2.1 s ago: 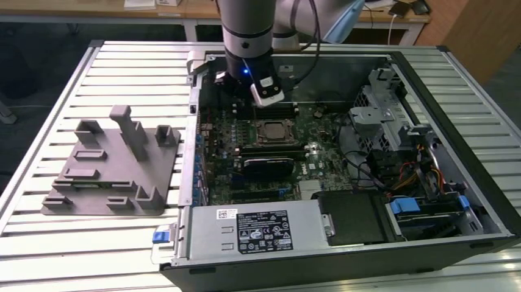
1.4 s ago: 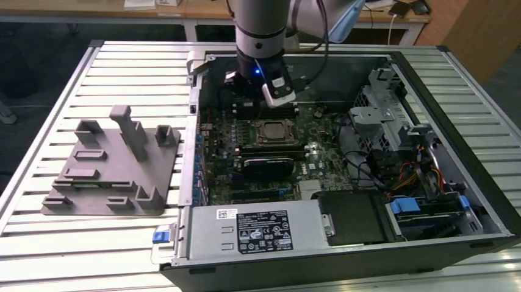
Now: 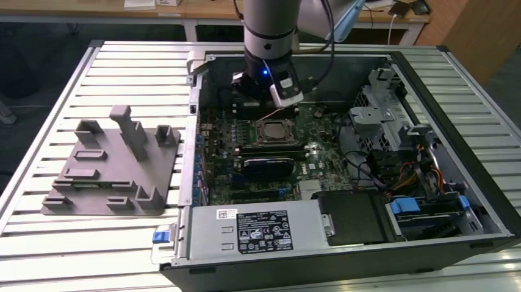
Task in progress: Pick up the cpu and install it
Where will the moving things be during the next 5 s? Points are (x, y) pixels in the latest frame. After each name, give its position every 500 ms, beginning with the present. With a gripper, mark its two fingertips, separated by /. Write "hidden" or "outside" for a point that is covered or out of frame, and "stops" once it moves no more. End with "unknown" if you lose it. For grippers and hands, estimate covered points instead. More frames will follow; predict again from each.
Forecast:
gripper: (262, 110)/(262, 110) (264, 112)/(264, 112) (266, 112)/(265, 112) (266, 113)/(266, 113) (267, 114)/(267, 114) (269, 115)/(268, 115) (269, 116)/(269, 116) (271, 115)/(271, 115) stops

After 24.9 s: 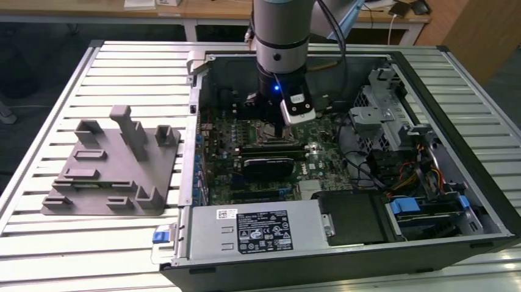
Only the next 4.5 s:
gripper: (278, 136)/(278, 136) (278, 137)/(278, 137) (277, 138)/(277, 138) (275, 139)/(275, 139) (274, 139)/(274, 139) (274, 139)/(273, 139) (272, 140)/(272, 140) (270, 141)/(270, 141) stops

